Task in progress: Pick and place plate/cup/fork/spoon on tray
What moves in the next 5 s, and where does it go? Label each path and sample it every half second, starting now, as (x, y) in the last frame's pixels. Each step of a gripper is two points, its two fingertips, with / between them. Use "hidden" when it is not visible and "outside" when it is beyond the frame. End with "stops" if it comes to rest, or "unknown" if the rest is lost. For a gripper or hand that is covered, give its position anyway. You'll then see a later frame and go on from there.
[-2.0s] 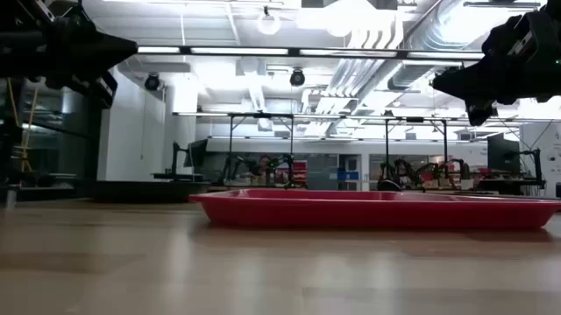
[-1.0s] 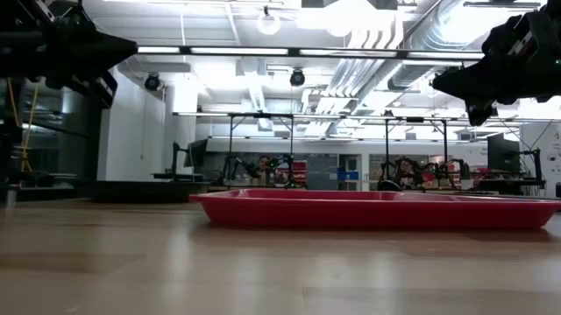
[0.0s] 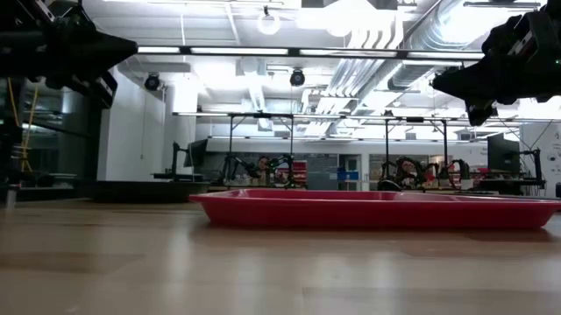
robot's right gripper: (433, 87)/(433, 87) (433, 87)/(433, 87) (433, 87)/(433, 87) (433, 87)/(433, 87) (433, 87)/(433, 87) (433, 87)/(433, 87) (432, 50)/(432, 50) outside/(411, 0) outside outside outside

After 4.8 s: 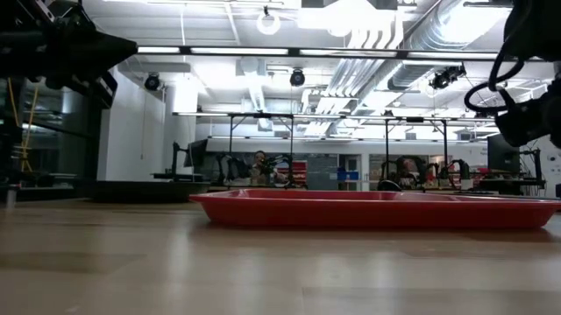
metal spoon: hidden hidden hidden hidden (384, 81) (369, 107) (345, 149) (321, 191) (317, 195) (325, 199) (325, 199)
robot's right gripper: outside outside outside outside (493, 67)/(493, 67) (374, 97)/(374, 97) (355, 152)/(355, 152) (349, 179)/(349, 179) (345, 185)/(345, 185) (343, 181)/(354, 189) (369, 136)/(383, 147)

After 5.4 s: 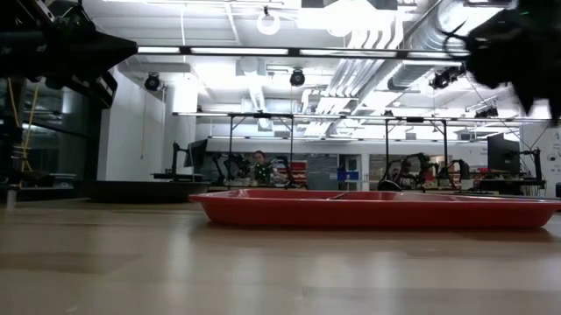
fork with red handle: hidden hidden hidden hidden hidden hidden hidden (435, 71) (310, 128) (297, 174) (299, 178)
robot's right gripper: (527, 119)/(554, 128) outside outside outside outside outside outside (403, 68)/(405, 70) (315, 134)/(315, 135) (296, 170)/(296, 171) (308, 174)/(309, 175)

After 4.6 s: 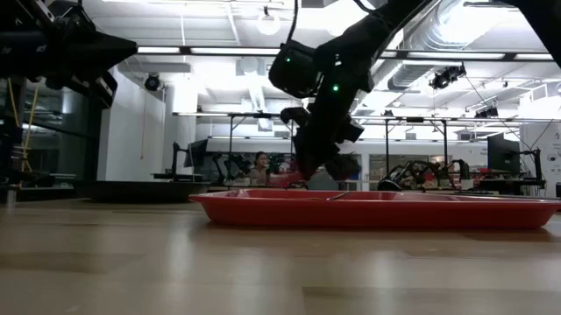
fork with red handle: (297, 177) (300, 179) (319, 151) (339, 90) (326, 52) (253, 38) (233, 38) (225, 35) (222, 37) (210, 59) (202, 86)
robot's left gripper: (137, 47)/(137, 47) (137, 47)/(137, 47) (137, 48)/(137, 47) (141, 28)/(141, 28) (154, 34)/(153, 27) (210, 21)/outside (227, 32)/outside (231, 29)/(231, 9) (233, 16)/(233, 14) (210, 51)/(210, 50) (225, 81)/(224, 81)
robot's right gripper: (304, 172)/(304, 173) (309, 173)/(310, 174) (320, 146)/(322, 147) (336, 87)/(336, 89) (324, 49)/(324, 51) (252, 34)/(252, 36) (224, 31)/(225, 33) (224, 32)/(225, 34) (226, 29)/(227, 35) (256, 18)/(262, 41) (257, 11)/(266, 39)

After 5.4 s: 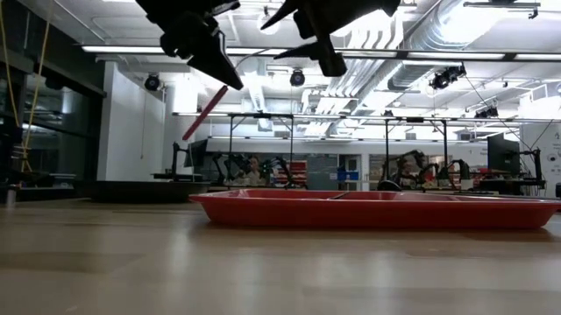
fork with red handle: (225, 88) (232, 91) (233, 93) (234, 93) (281, 103) (335, 106) (361, 108) hidden hidden hidden hidden
robot's left gripper: (243, 87)/(243, 87) (249, 89)/(250, 89) (250, 91)/(250, 91) (250, 91)/(250, 91) (249, 72)/(250, 67) (246, 33)/(249, 12) (259, 19)/outside (249, 2)/outside outside outside outside
robot's right gripper: (263, 32)/(275, 58) (262, 46)/(272, 65) (263, 49)/(271, 65) (267, 57)/(268, 59) (298, 63)/(298, 63) (354, 58)/(354, 58) (380, 53)/(380, 53) outside outside outside outside

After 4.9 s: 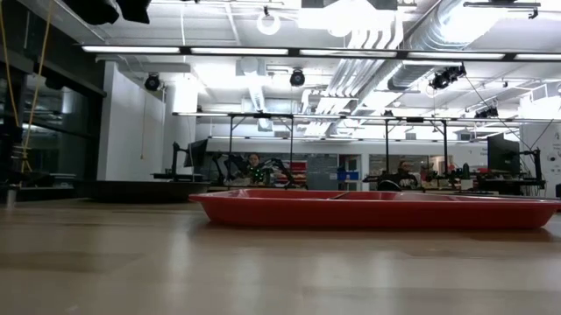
fork with red handle: hidden hidden hidden hidden hidden hidden hidden (257, 48) (294, 114) (306, 179) (307, 185)
robot's left gripper: outside outside outside outside outside outside (236, 13)/(235, 3) (239, 64)/(240, 62) (283, 127)/(284, 128) (289, 181)/(290, 182) (289, 187)/(289, 189)
robot's right gripper: outside outside outside outside outside outside outside/(369, 14) (370, 6)/(375, 34) outside/(391, 20) outside/(394, 15) outside/(390, 11)

